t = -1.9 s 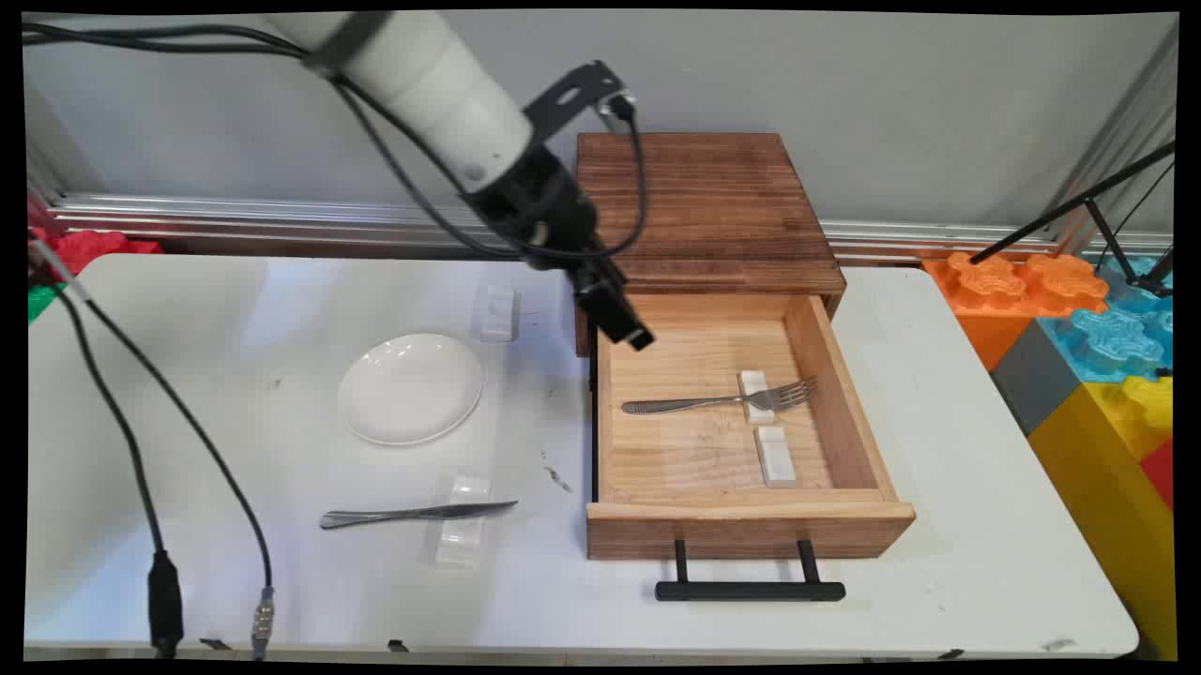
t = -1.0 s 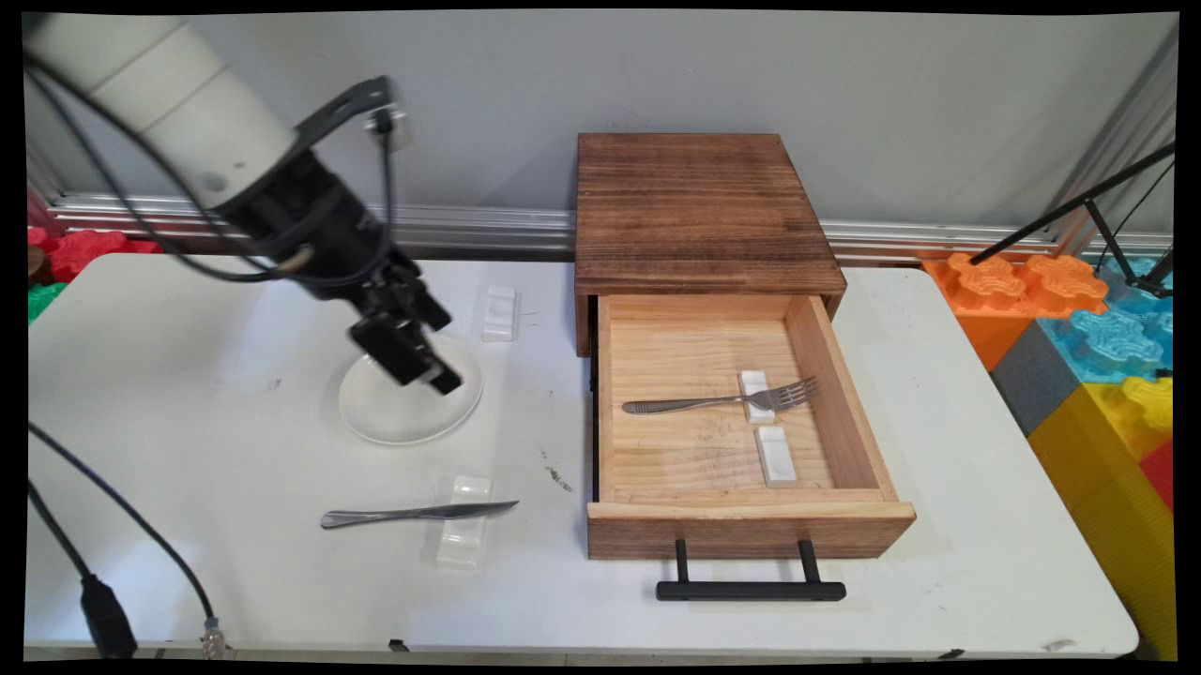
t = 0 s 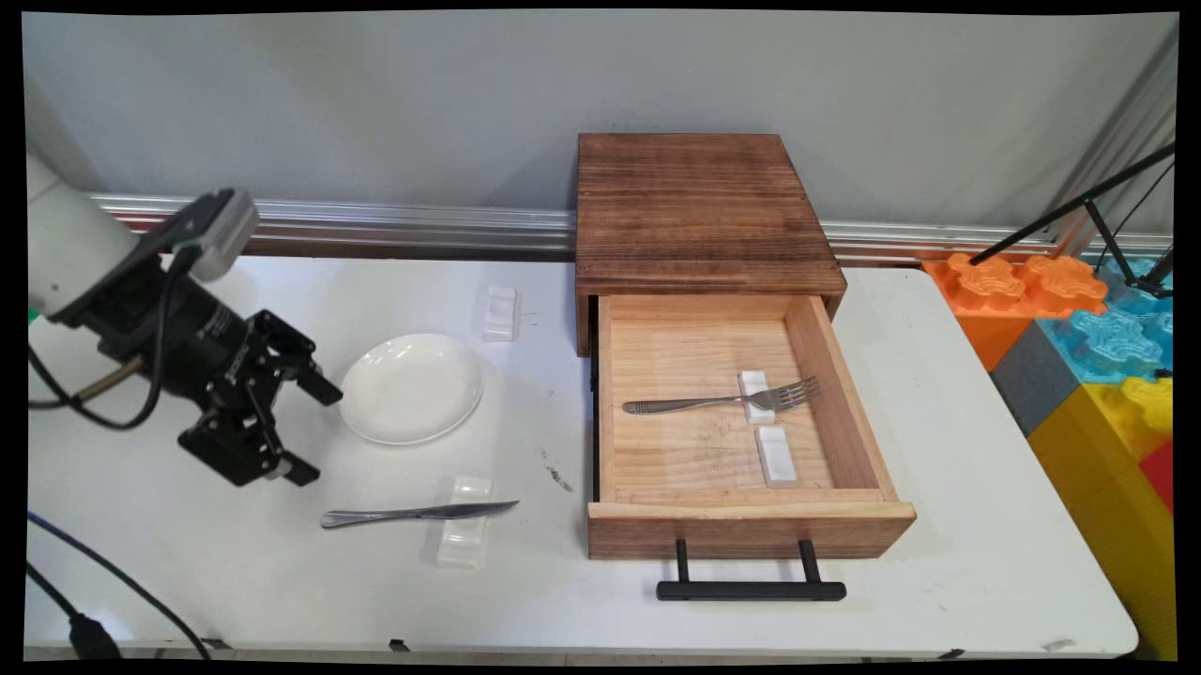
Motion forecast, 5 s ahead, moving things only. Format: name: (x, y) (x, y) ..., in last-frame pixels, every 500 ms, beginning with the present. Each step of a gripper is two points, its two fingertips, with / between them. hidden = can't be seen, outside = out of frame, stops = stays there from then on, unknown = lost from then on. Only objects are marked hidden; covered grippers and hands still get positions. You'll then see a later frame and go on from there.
silver table knife: (418, 512) (418, 512) (418, 512) (418, 512) (418, 512) (418, 512) (418, 512) (418, 512) (419, 509) (420, 488) (428, 448)
black robot gripper: (312, 478)/(336, 398) (323, 505)/(347, 424) (339, 524)/(364, 444) (361, 534)/(384, 456) (381, 541)/(403, 464) (392, 545)/(412, 468) (400, 542)/(418, 483) (404, 531)/(414, 498) (406, 518)/(412, 504) (407, 498)/(412, 483) (415, 458)/(421, 443)

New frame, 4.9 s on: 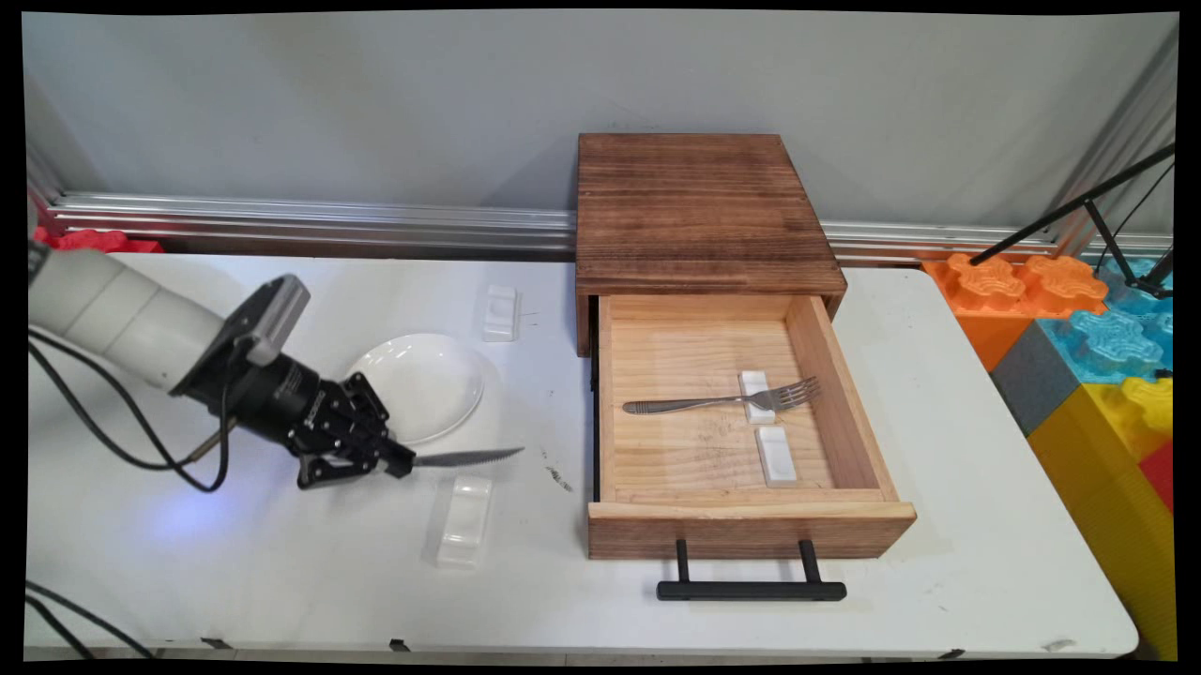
silver table knife: (418, 461) (456, 413) (505, 375) (571, 360) (634, 354) (685, 375) (727, 397) (741, 420) (740, 437) (736, 445) (732, 453)
black robot gripper: (405, 471)/(411, 456) (442, 425)/(447, 410) (490, 388)/(495, 371) (554, 375)/(558, 358) (617, 369)/(619, 352) (670, 388)/(671, 372) (714, 408)/(714, 393) (730, 433)/(730, 417) (729, 448)/(729, 433) (725, 457)/(727, 442) (723, 465)/(725, 450)

